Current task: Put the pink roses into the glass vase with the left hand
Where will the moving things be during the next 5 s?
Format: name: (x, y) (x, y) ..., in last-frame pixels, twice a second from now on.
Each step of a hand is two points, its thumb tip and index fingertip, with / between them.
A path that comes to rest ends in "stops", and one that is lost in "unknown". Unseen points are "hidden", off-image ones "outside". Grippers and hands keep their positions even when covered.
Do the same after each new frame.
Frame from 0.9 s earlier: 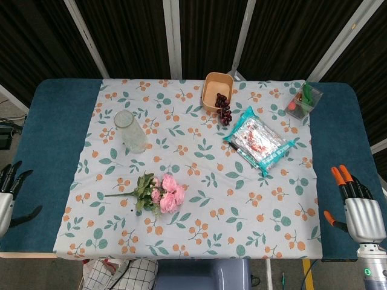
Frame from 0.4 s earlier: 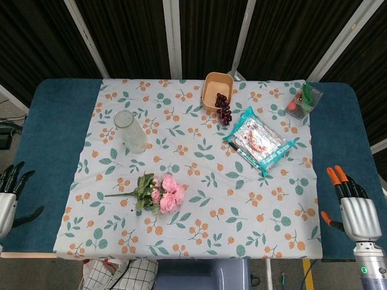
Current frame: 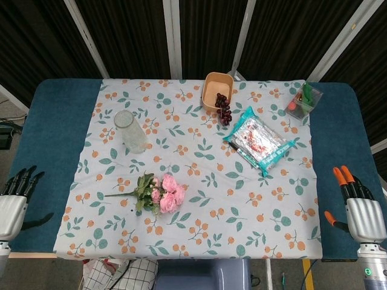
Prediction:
pink rose bouquet: (157, 194) (157, 194) (157, 194) (157, 194) (158, 193) (168, 188) (163, 160) (148, 115) (138, 89) (133, 82) (132, 87)
left robot hand: (53, 213)/(44, 172) (100, 210)/(100, 169) (140, 213)/(145, 173) (155, 211)/(161, 176) (157, 205)/(164, 178) (163, 198)/(172, 169) (147, 172)/(163, 130) (129, 131)/(140, 89) (121, 108)/(126, 74) (119, 102)/(122, 70) (119, 106)/(122, 75)
right robot hand: (326, 212)/(335, 168) (325, 212)/(333, 168) (326, 212)/(335, 168) (328, 211)/(338, 167) (328, 210)/(339, 166) (327, 210)/(337, 166) (325, 210)/(334, 166) (328, 206)/(339, 164) (330, 205)/(342, 163) stops

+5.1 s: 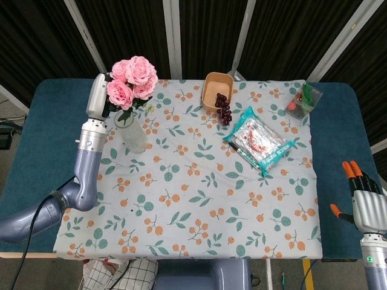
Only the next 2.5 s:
pink rose bouquet: (132, 88) (129, 98) (122, 108) (116, 118) (109, 121) (109, 121)
left robot hand: (119, 107)/(122, 76) (116, 116)/(122, 82) (110, 126)/(123, 83) (102, 140)/(105, 100) (73, 168)/(65, 131) (52, 195)/(40, 157)
right robot hand: (331, 204)/(344, 163) (332, 205)/(345, 163) (331, 206)/(344, 163) (327, 208)/(339, 165) (321, 211)/(330, 168) (319, 213)/(326, 170)

